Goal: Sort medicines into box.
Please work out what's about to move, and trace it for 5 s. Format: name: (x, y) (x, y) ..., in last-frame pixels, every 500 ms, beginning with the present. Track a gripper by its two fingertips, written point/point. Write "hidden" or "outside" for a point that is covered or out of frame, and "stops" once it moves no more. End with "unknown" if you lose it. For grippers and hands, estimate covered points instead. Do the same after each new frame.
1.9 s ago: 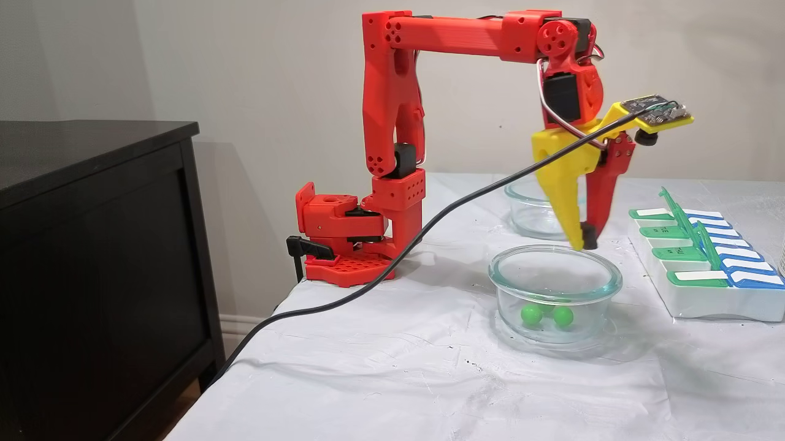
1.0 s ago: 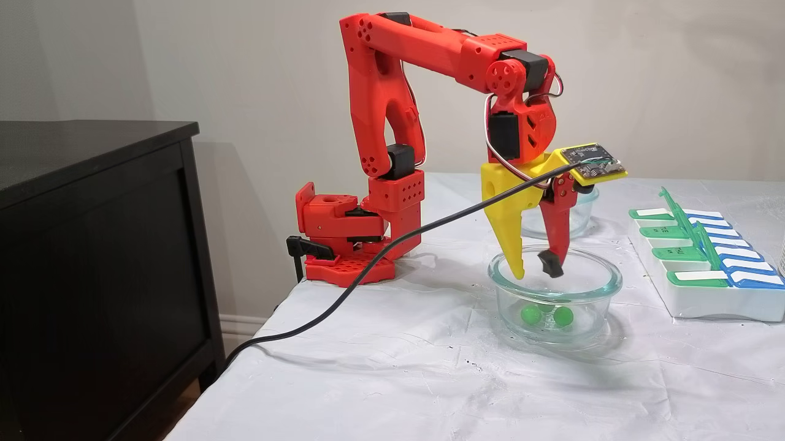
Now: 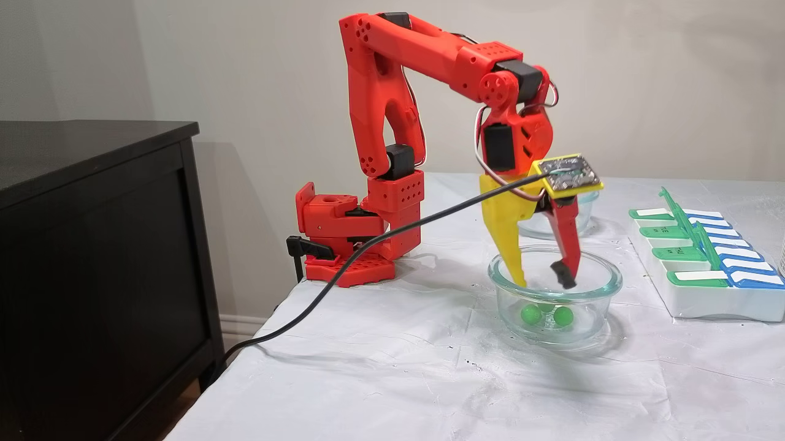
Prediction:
green ball: (545, 305) (545, 305) (545, 305) (542, 305) (540, 304) (553, 270) (603, 198) (637, 171) (633, 195) (638, 207) (639, 203)
yellow and red gripper: (524, 287)/(568, 287) (521, 298)/(564, 296) (525, 305)/(564, 300) (525, 306)/(558, 300) (525, 307)/(552, 300) (541, 278)/(564, 269) (598, 211)/(616, 197) (635, 184)/(649, 166) (630, 207)/(644, 191) (635, 218)/(649, 203) (636, 215)/(649, 199)

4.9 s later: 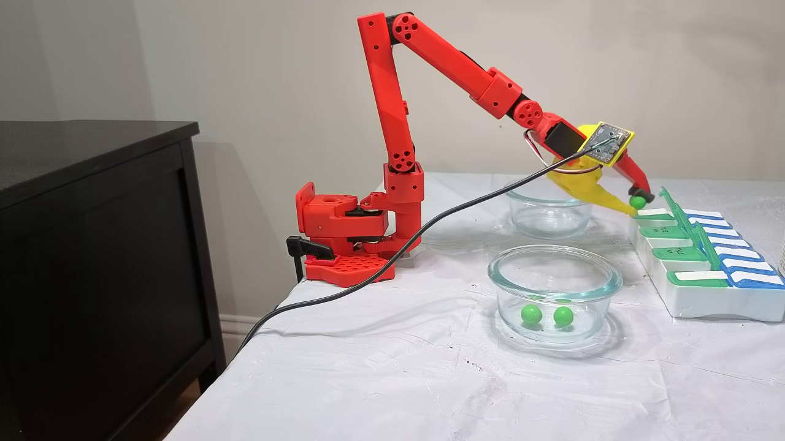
green ball: (638, 202) (644, 208) (651, 214) (655, 218) hidden hidden hidden hidden hidden hidden hidden
yellow and red gripper: (635, 214)/(648, 198) (641, 218)/(655, 202) (646, 222)/(662, 205) (646, 214)/(661, 199) (640, 188)/(650, 179) (616, 192)/(625, 188) (580, 226)/(591, 222) (547, 260)/(558, 258) (521, 282)/(535, 279) (520, 295)/(536, 288) (524, 307)/(542, 294)

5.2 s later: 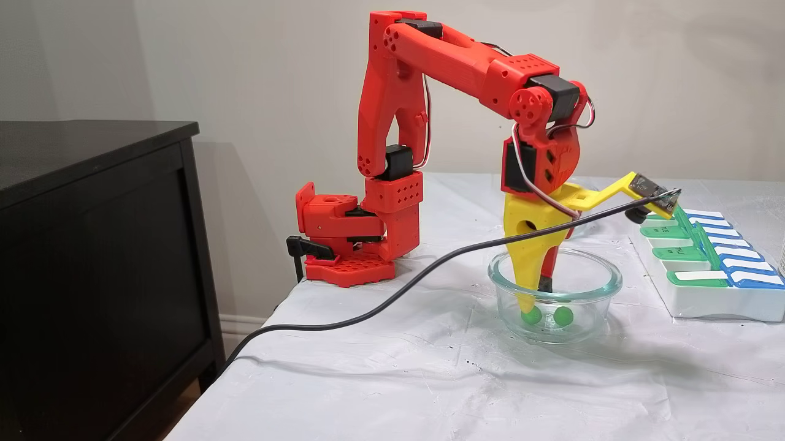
green ball: (531, 315) (533, 314) (535, 314) (535, 314) (535, 314) (533, 312) (534, 295) (557, 264) (599, 241) (641, 217) (662, 206)
yellow and red gripper: (526, 312)/(545, 296) (529, 321)/(544, 306) (532, 325)/(547, 310) (532, 325)/(546, 312) (531, 325)/(545, 312) (530, 323)/(542, 311) (529, 307)/(543, 295) (551, 277)/(567, 265) (595, 254)/(610, 240) (639, 231)/(653, 215) (660, 219)/(675, 202)

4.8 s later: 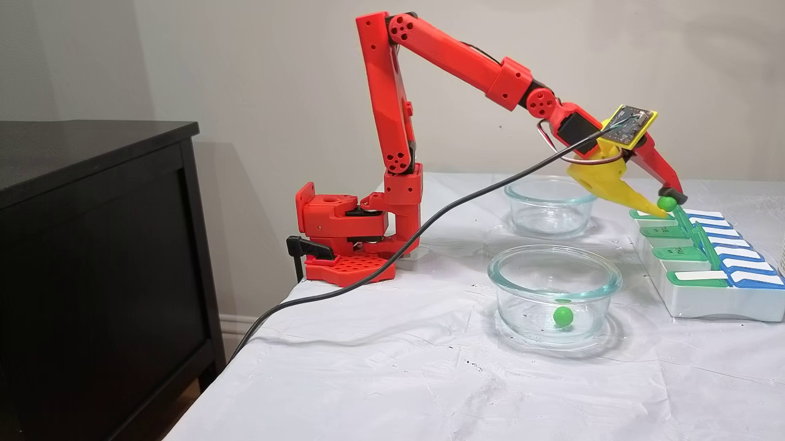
green ball: (666, 203) (656, 209) (646, 215) (640, 221) (650, 228) (653, 220) (656, 212) (662, 213) (669, 219) hidden hidden
yellow and red gripper: (665, 217)/(679, 200) (653, 222)/(669, 207) (642, 227)/(658, 214) (635, 233)/(652, 221) (645, 240)/(662, 227) (648, 233)/(665, 219) (652, 226)/(667, 210) (658, 227)/(673, 211) (666, 233)/(681, 217) (665, 238)/(688, 213) (644, 233)/(655, 224)

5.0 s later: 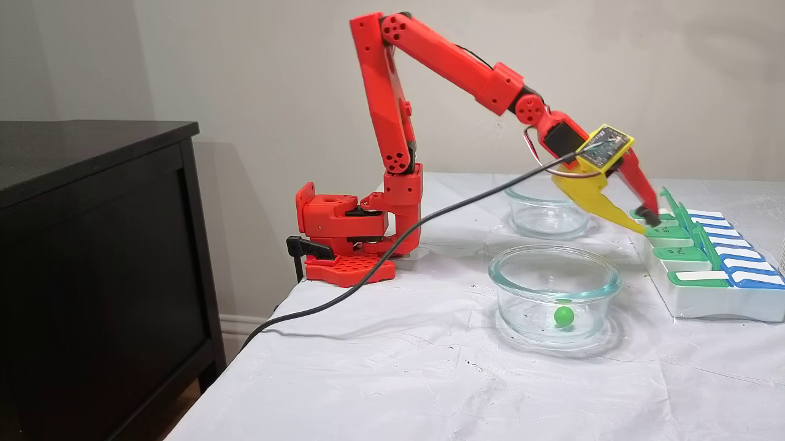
green ball: (563, 316) (563, 316) (563, 316) (563, 316) (563, 316) (563, 316) (554, 318) (549, 322) (568, 326) (572, 326) (577, 327)
yellow and red gripper: (644, 233)/(655, 224) (612, 214)/(622, 209) (586, 237)/(596, 233) (567, 257)/(579, 254) (558, 276)/(577, 271) (549, 295)/(575, 289) (539, 309)/(574, 304) (533, 314)/(573, 310) (536, 320)/(575, 310) (550, 327)/(581, 318) (564, 334)/(588, 325)

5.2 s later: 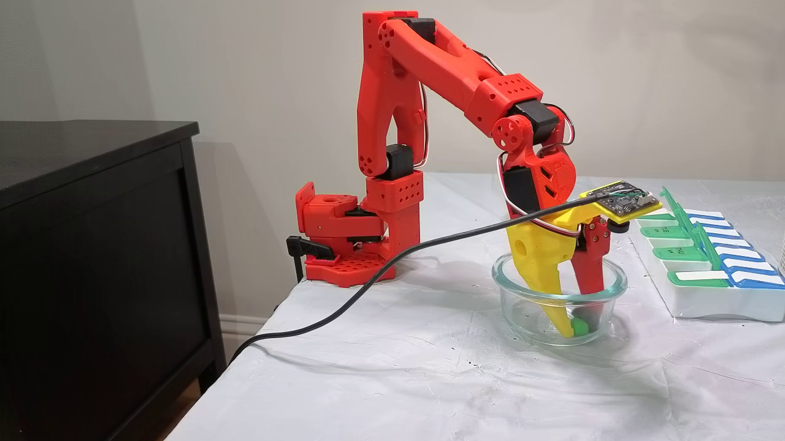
green ball: (579, 327) (576, 326) (572, 268) (612, 250) (662, 246) (678, 255) hidden hidden hidden hidden hidden
yellow and red gripper: (569, 337)/(590, 328) (566, 337)/(587, 328) (563, 279)/(584, 270) (606, 262)/(625, 250) (659, 258)/(676, 244) (674, 266)/(695, 251) (677, 268)/(713, 244) (662, 237)/(673, 227) (650, 157)/(655, 150) (669, 153)/(675, 147) (681, 165)/(687, 159)

